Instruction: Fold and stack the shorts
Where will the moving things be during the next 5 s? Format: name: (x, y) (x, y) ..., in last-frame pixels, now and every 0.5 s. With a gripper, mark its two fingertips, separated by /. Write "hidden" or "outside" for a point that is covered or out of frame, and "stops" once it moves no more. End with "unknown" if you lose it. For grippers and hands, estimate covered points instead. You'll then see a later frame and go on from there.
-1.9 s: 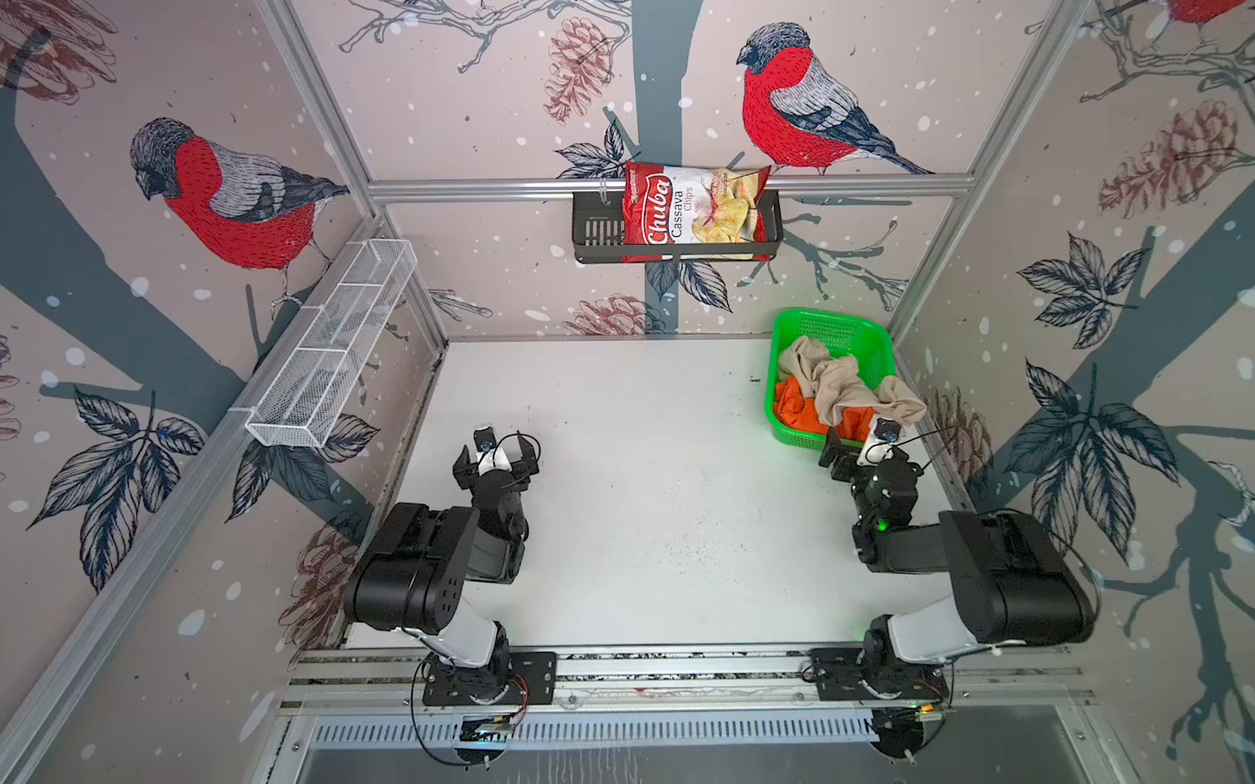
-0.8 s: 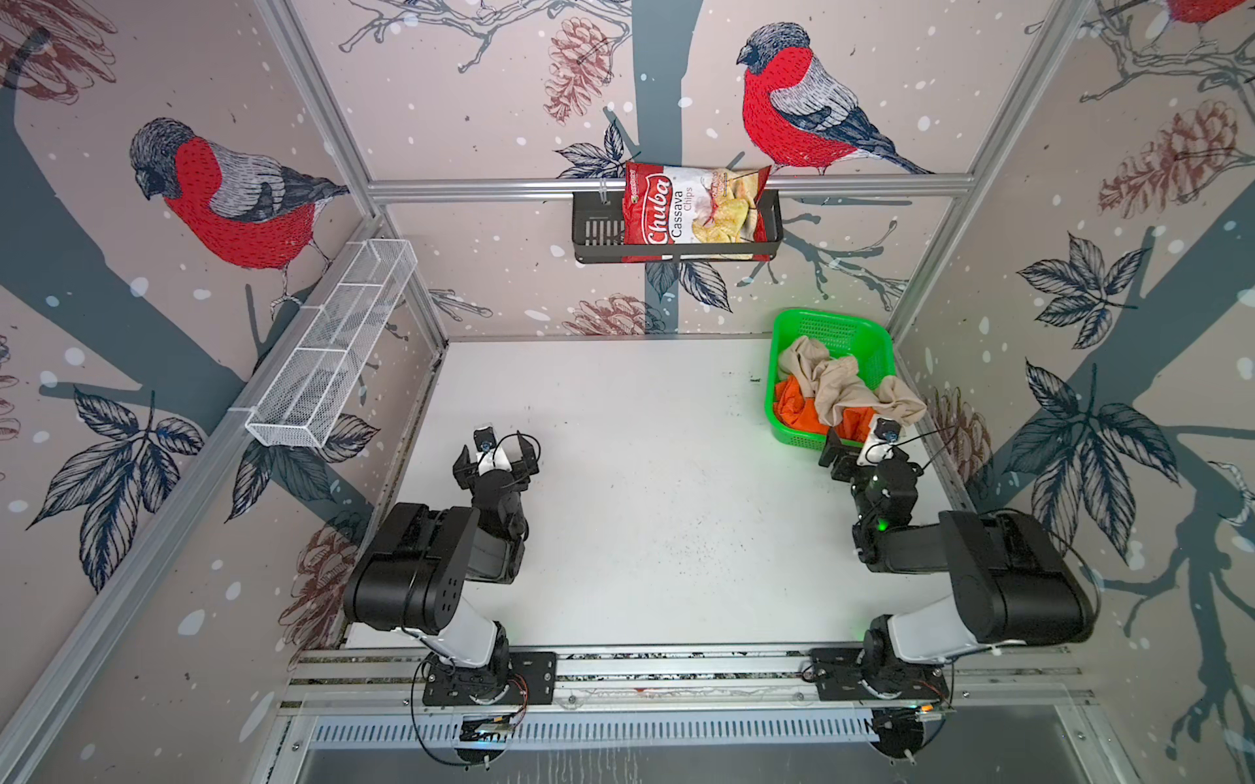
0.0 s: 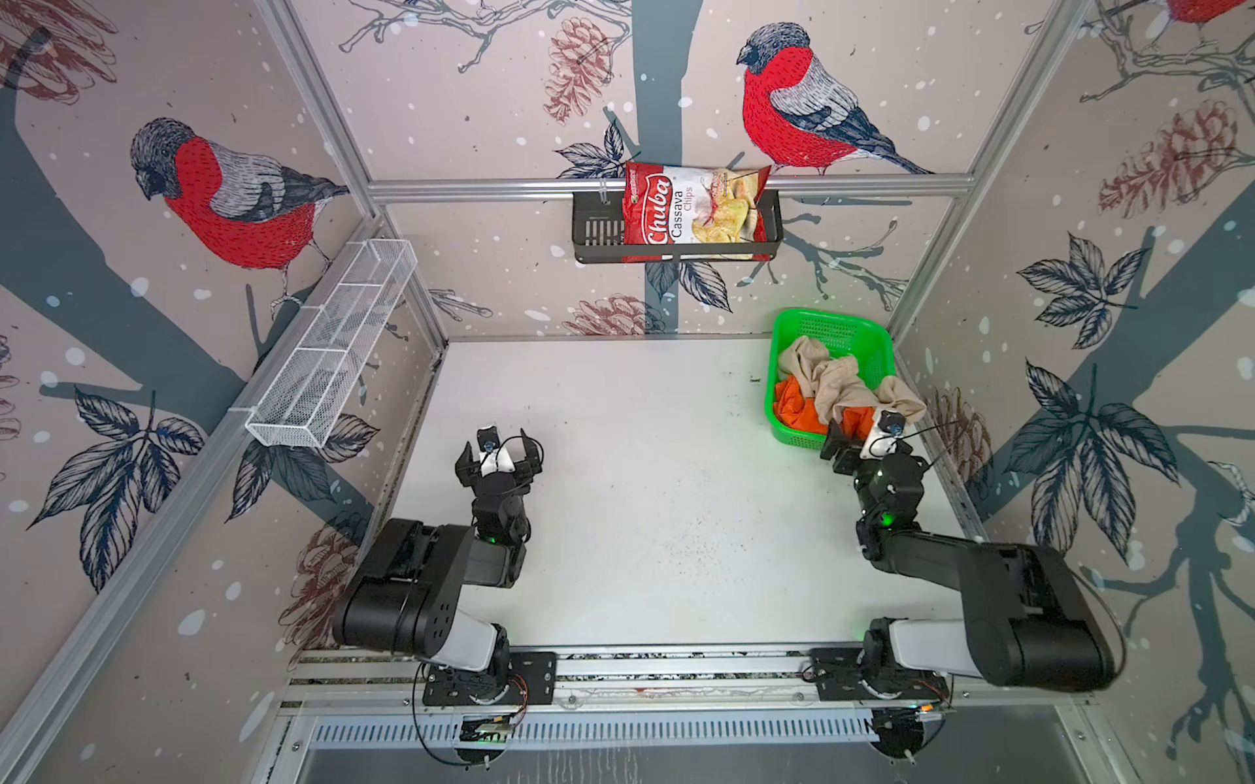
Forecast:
beige shorts: (843, 382) (843, 382) (843, 382) (845, 372) (848, 356) (829, 314) (682, 378) (651, 492) stops
orange shorts: (831, 410) (831, 410) (831, 410) (831, 410) (831, 410) (831, 410) (831, 410) (831, 410) (840, 408) (857, 406) (859, 406)
robot's left gripper: (471, 443)/(520, 432) (513, 406)/(561, 404) (553, 412)/(590, 410) (576, 410)/(610, 409) (582, 399)/(612, 399) (565, 392)/(599, 392) (555, 398)/(591, 398) (545, 416)/(582, 416) (547, 436)/(583, 434) (550, 437)/(586, 436) (562, 449)/(594, 445)
robot's right gripper: (831, 421)/(880, 429) (826, 406)/(869, 425) (833, 371)/(873, 395) (790, 367)/(831, 378) (831, 323)/(833, 324) (828, 251)/(829, 252) (694, 297)/(698, 297) (662, 342)/(693, 346) (725, 407)/(756, 416) (734, 407)/(767, 416) (678, 451)/(710, 452)

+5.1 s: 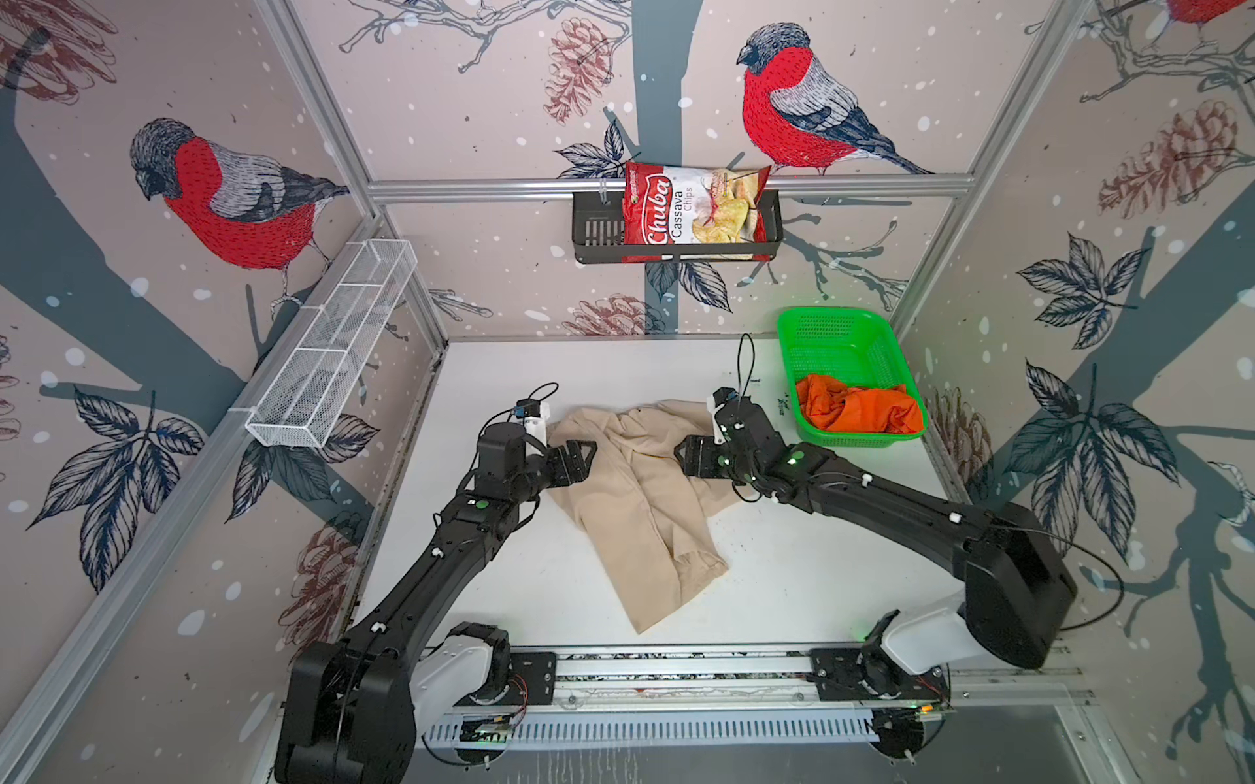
beige shorts: (651, 492) (651, 492) (651, 492) (644, 483) (625, 427) (609, 426) (605, 435) (603, 441) (594, 441) stops
robot's left gripper: (563, 450)/(595, 445) (560, 457)/(585, 445) (577, 434)/(591, 427) (579, 402)/(579, 402) (566, 313)/(567, 313) (579, 311)/(580, 312) (615, 438)/(635, 453) (585, 457)/(604, 456) (548, 436)/(567, 426) (553, 406)/(569, 396) (553, 393)/(567, 386)
robot's right gripper: (675, 451)/(707, 452) (661, 434)/(691, 436) (653, 423)/(674, 427) (672, 418)/(698, 423) (695, 379)/(722, 382) (719, 368)/(745, 372) (716, 414)/(741, 420) (663, 452)/(685, 456) (614, 432)/(639, 430) (601, 428)/(627, 425) (606, 468)/(630, 463)

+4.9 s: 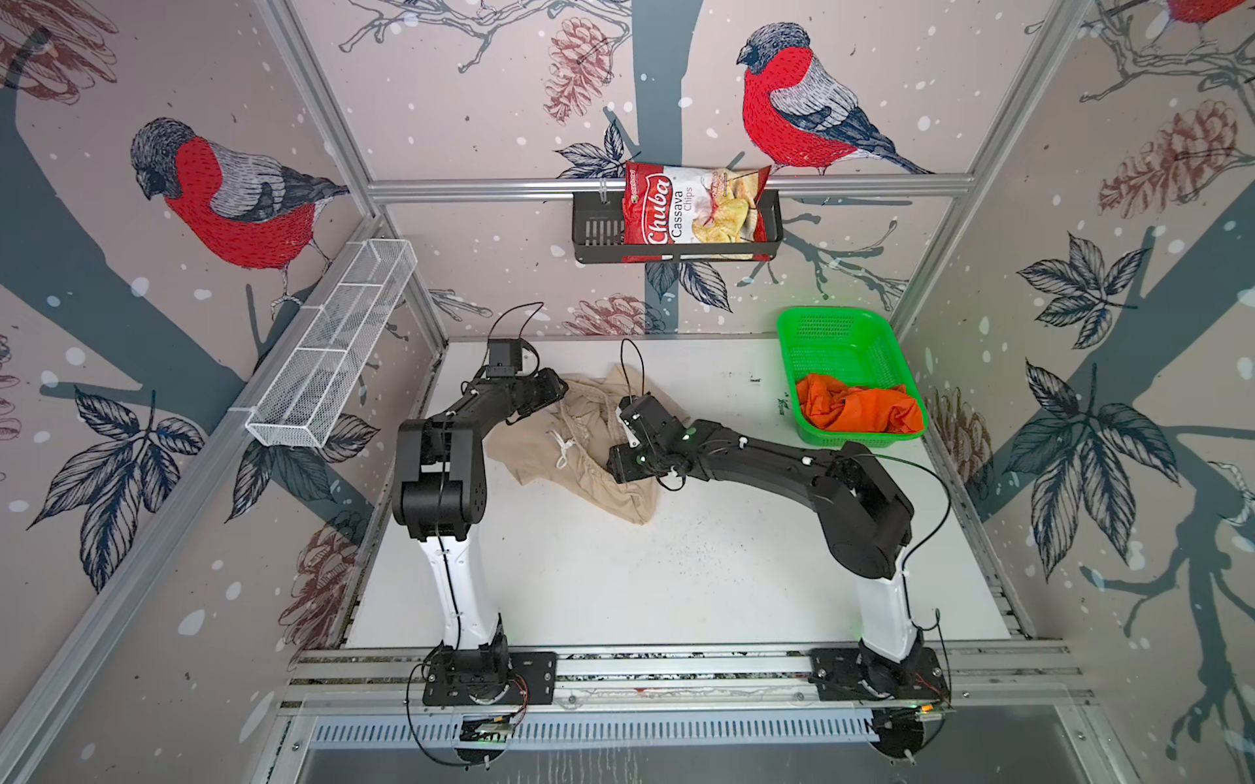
beige shorts: (584, 441) (584, 441) (561, 417) (543, 392) (518, 393) (487, 412) (541, 435) (616, 459) stops
robot's left gripper: (553, 393)/(567, 386) (559, 391)/(561, 390) (537, 334)/(538, 333) (491, 244)/(492, 244) (415, 232)/(416, 231) (407, 201)/(408, 201) (646, 330)/(647, 330) (716, 358)/(731, 366) (666, 381)/(687, 388) (673, 443)/(690, 452) (699, 471)/(709, 488)
robot's right gripper: (607, 466)/(631, 460) (623, 464)/(627, 463) (619, 435)/(620, 435) (597, 383)/(597, 382) (544, 404)/(544, 403) (516, 419)/(517, 418) (651, 462)/(651, 462) (720, 489)/(734, 497) (734, 495)/(754, 507) (729, 504)/(742, 521) (728, 497)/(729, 498)

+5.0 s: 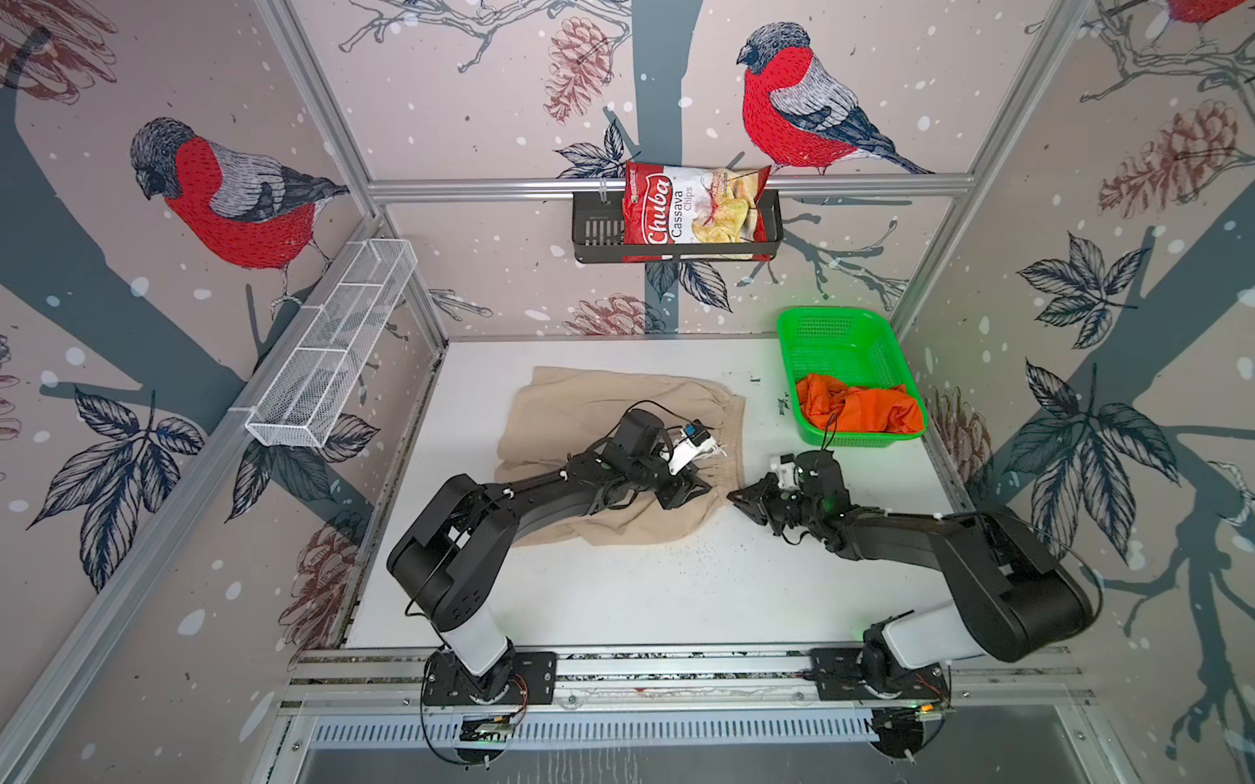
beige shorts: (620, 459) (618, 455) (618, 455) (618, 453) (618, 453) (609, 439) (617, 424) (636, 418) (638, 429) stops
robot's left gripper: (699, 471)/(709, 488) (713, 485)/(719, 499) (718, 484)/(718, 485) (717, 493)/(718, 495) (711, 496)/(712, 499) (677, 459)/(697, 480) (644, 437)/(672, 451) (609, 455)/(638, 461) (558, 506)/(587, 493) (578, 495)/(579, 494) (569, 378)/(570, 377)
robot's right gripper: (728, 497)/(729, 498) (722, 470)/(722, 471) (723, 465)/(731, 485) (720, 468)/(725, 491) (715, 475)/(715, 479) (698, 401)/(699, 403) (684, 335)/(685, 337) (709, 371)/(710, 373) (729, 409)/(730, 410) (728, 420)/(729, 421) (725, 454)/(727, 456)

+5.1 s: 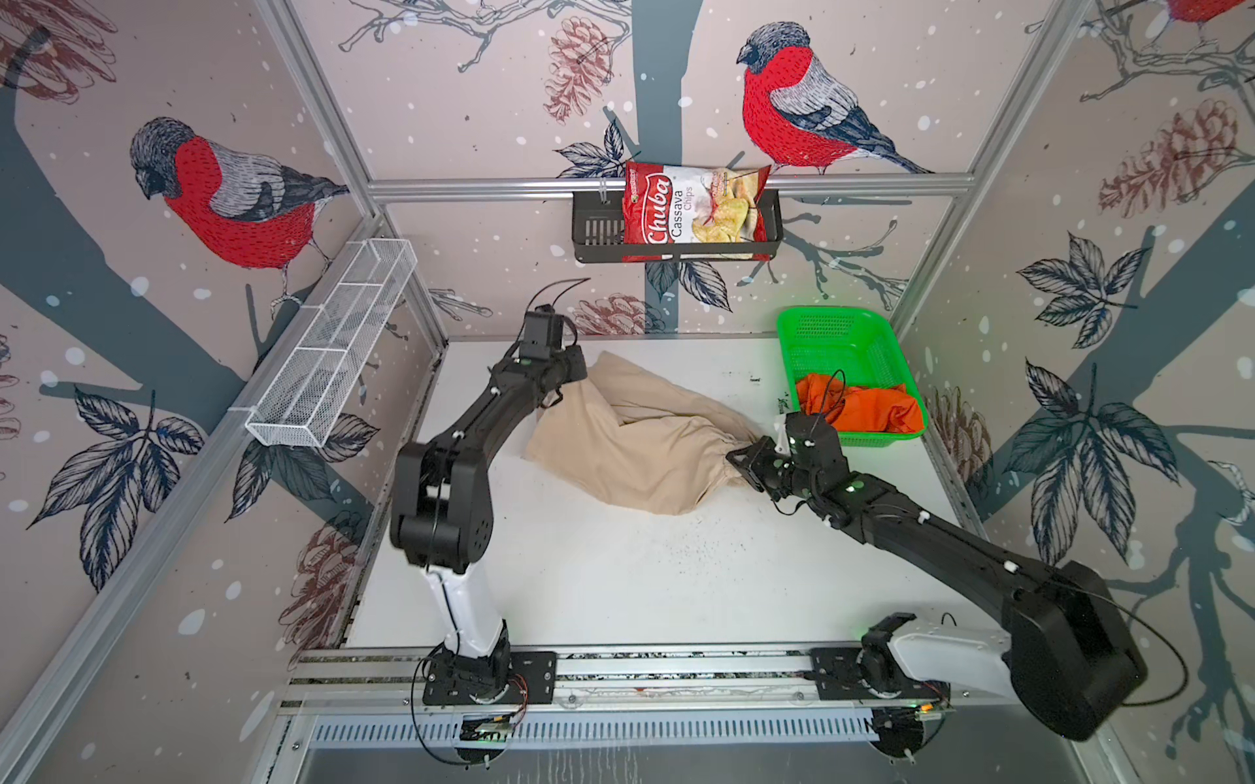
beige shorts: (639, 437) (631, 441) (631, 441) (631, 441) (631, 441) (639, 422) (635, 386) (651, 396) (623, 381) (619, 393) (634, 439)
robot's left gripper: (567, 364)/(576, 362) (526, 404)/(554, 394) (511, 501)/(528, 478) (515, 509)/(523, 490) (517, 494)/(522, 482) (505, 454)/(506, 453) (426, 339)/(427, 339) (391, 304)/(392, 304) (414, 229)/(415, 229) (438, 362)/(439, 362) (490, 504)/(490, 503)
robot's right gripper: (728, 455)/(730, 459) (722, 449)/(725, 453) (723, 452)/(726, 456) (723, 451)/(726, 455) (723, 450)/(726, 454) (729, 418)/(730, 420) (779, 327)/(780, 328) (815, 315)/(816, 316) (709, 231)/(711, 232) (726, 379)/(727, 380) (737, 484)/(738, 485)

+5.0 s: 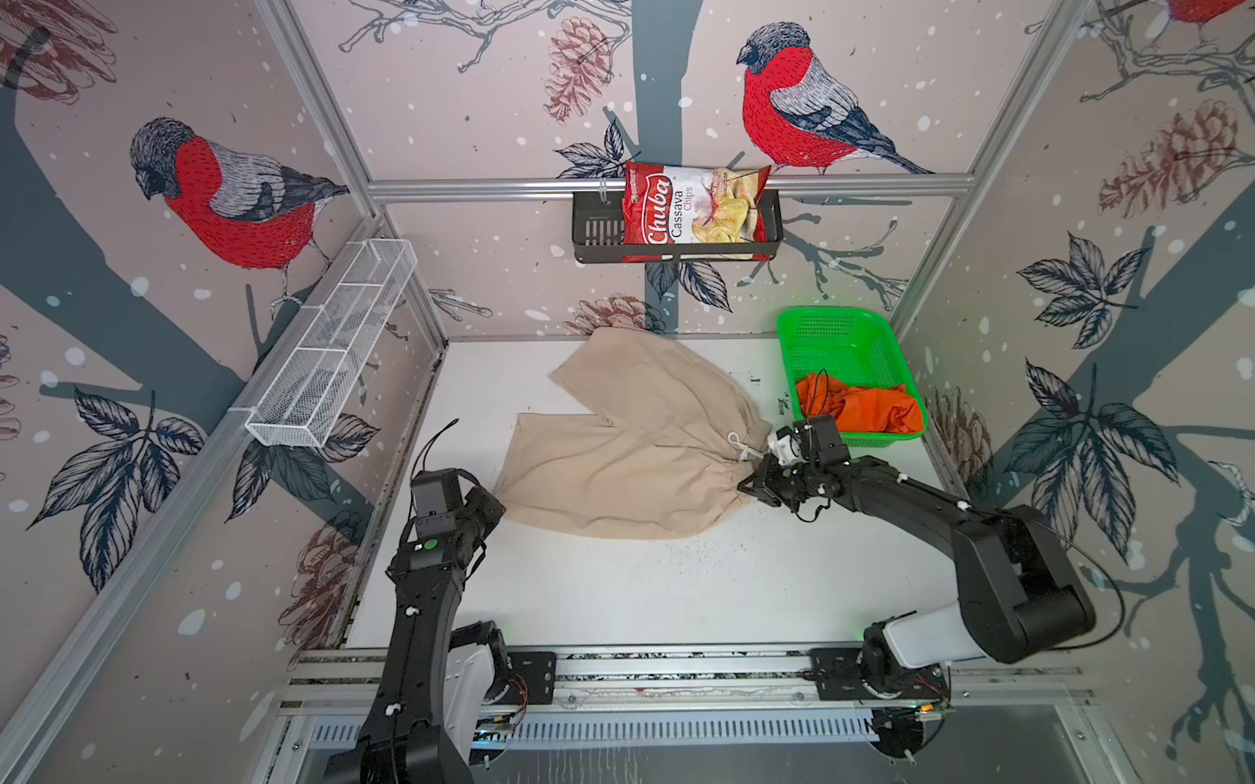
beige shorts: (635, 443) (635, 451) (635, 453) (642, 457) (656, 465) (663, 469) stops
robot's left gripper: (490, 506)/(490, 506) (472, 514)/(489, 488) (516, 486)/(528, 470) (519, 485)/(531, 469) (522, 489)/(534, 472) (533, 490)/(544, 475) (544, 493)/(555, 478) (550, 496)/(562, 481) (553, 498)/(564, 484) (557, 500)/(568, 488) (533, 476)/(545, 465)
robot's right gripper: (738, 487)/(739, 488) (747, 457)/(766, 468) (673, 489)/(687, 494) (694, 521)/(708, 526) (686, 494)/(702, 497) (655, 531)/(671, 530) (656, 537)/(672, 535) (651, 505)/(667, 505) (654, 515)/(669, 516) (647, 494)/(662, 495) (650, 493)/(665, 495)

